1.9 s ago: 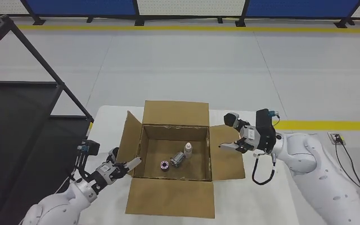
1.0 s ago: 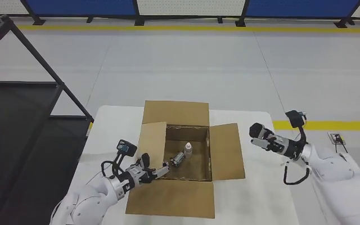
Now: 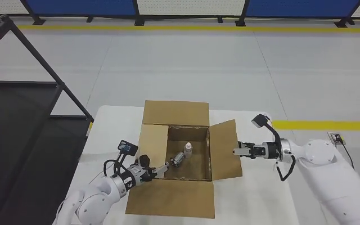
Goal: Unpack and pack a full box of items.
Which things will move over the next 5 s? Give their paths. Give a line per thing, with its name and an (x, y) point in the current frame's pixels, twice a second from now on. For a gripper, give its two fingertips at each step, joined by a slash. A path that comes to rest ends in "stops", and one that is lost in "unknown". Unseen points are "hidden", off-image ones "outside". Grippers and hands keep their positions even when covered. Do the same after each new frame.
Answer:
robot's left gripper: (145, 157)/(168, 168) (143, 158)/(166, 169) (137, 159)/(159, 170) (136, 159)/(157, 171) (135, 158)/(157, 170) (129, 155)/(150, 168) (114, 178)/(125, 201) (123, 192)/(130, 219) (135, 197)/outside (132, 194)/(137, 220) (124, 187)/(129, 211)
robot's right gripper: (235, 152)/(233, 149) (218, 148)/(208, 148) (195, 158)/(189, 156) (186, 162)/(188, 155) (183, 163)/(186, 151) (193, 147)/(191, 137) (201, 104)/(209, 107) (200, 105)/(213, 110) (195, 111)/(206, 118) (196, 118)/(205, 124) (198, 124)/(207, 129)

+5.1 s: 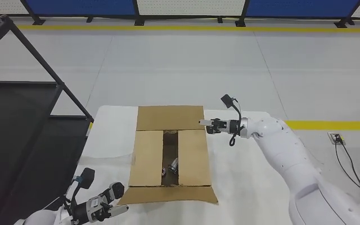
robot's left gripper: (122, 185)/(127, 209) (120, 185)/(124, 208) (120, 185)/(124, 208) (117, 181)/(124, 202) (117, 176)/(125, 198) (114, 179)/(127, 203) (111, 194)/(126, 219) (119, 200)/outside (133, 203)/outside (133, 176)/(139, 206) (138, 159)/(158, 181)
robot's right gripper: (199, 122)/(207, 127) (198, 112)/(206, 120) (198, 112)/(206, 120) (198, 111)/(206, 119) (199, 111)/(204, 116) (198, 119)/(204, 120) (196, 123)/(202, 124) (196, 124)/(203, 124) (195, 124)/(202, 124) (193, 128)/(202, 130) (187, 123)/(200, 134)

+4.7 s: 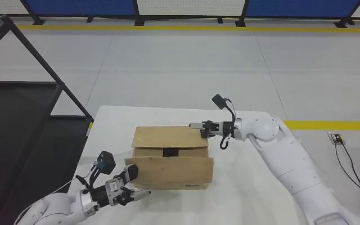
clear packing tape strip: (105, 159) (105, 159) (105, 159) (105, 159) (105, 159) (105, 159) (105, 159) (104, 158) (100, 154) (96, 150) (84, 143)
robot's left gripper: (136, 167)/(149, 194) (141, 157)/(162, 177) (143, 153)/(164, 172) (132, 150)/(152, 165) (136, 151)/(156, 166) (110, 144)/(126, 148) (104, 147)/(118, 147) (109, 172)/(116, 162) (116, 164)/(117, 149) (114, 151)/(108, 137) (102, 142)/(97, 133)
robot's right gripper: (190, 125)/(202, 131) (187, 123)/(201, 136) (187, 133)/(201, 146) (190, 131)/(201, 141) (186, 138)/(198, 149) (188, 141)/(199, 148) stops

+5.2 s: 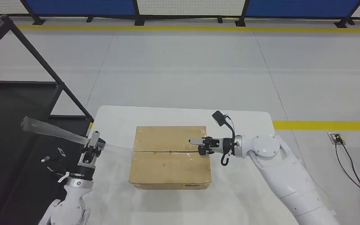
clear packing tape strip: (78, 139) (84, 132) (116, 128) (127, 133) (139, 137) (148, 141) (150, 142) (150, 142) (150, 142) (151, 142) (155, 141)
robot's left gripper: (98, 140)/(96, 133) (101, 135)/(110, 133) (121, 132)/(137, 133) (135, 133)/(154, 136) (143, 133)/(163, 137) (152, 134)/(174, 141) (131, 133)/(146, 130) (134, 141)/(144, 135) (141, 141)/(149, 128) (146, 141)/(157, 126) (157, 134)/(171, 124)
robot's right gripper: (190, 140)/(200, 148) (190, 140)/(200, 148) (190, 140)/(200, 148) (198, 137)/(205, 145) (201, 138)/(208, 146) (203, 139)/(209, 147) (205, 139)/(210, 147) (205, 139)/(210, 147) (207, 140)/(211, 148) (210, 141)/(212, 148) (213, 141)/(215, 148)

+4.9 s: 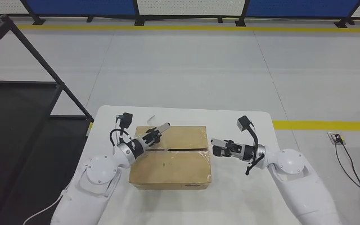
clear packing tape strip: (155, 141) (156, 142) (157, 141) (157, 141) (166, 139) (169, 144) (170, 145) (172, 146) (173, 148) (175, 151) (176, 152)
robot's left gripper: (155, 135)/(169, 124) (158, 133)/(172, 122) (149, 141)/(154, 122) (158, 136)/(166, 118) (170, 133)/(183, 120) (182, 138)/(199, 131) (189, 142)/(208, 140) (175, 136)/(189, 123) (193, 138)/(210, 128) (203, 145)/(224, 142) (170, 123)/(180, 116)
robot's right gripper: (212, 141)/(214, 148) (217, 141)/(217, 148) (218, 141)/(218, 148) (219, 142)/(219, 150) (219, 142)/(219, 150) (220, 142)/(219, 150) (220, 142)/(219, 150) (222, 144)/(220, 151) (225, 146)/(222, 153) (228, 146)/(226, 154) (240, 137)/(232, 142)

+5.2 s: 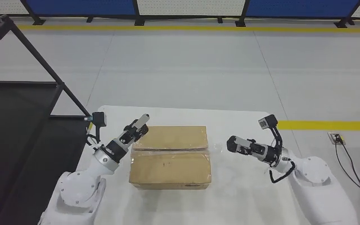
robot's left gripper: (143, 124)/(147, 116) (115, 139)/(112, 133) (111, 141)/(107, 135) (105, 145)/(97, 140) (102, 149)/(92, 144) (100, 152)/(89, 148) (91, 156)/(76, 154) (93, 156)/(78, 153) (99, 152)/(86, 149) (106, 148)/(96, 143) (112, 144)/(103, 140)
robot's right gripper: (237, 139)/(228, 142) (201, 142)/(207, 149) (188, 144)/(198, 151) (175, 141)/(187, 150) (161, 142)/(175, 153) (145, 145)/(161, 155) (128, 146)/(148, 153) (127, 150)/(149, 156) (139, 147)/(161, 152) (164, 141)/(184, 149) (189, 135)/(205, 148)

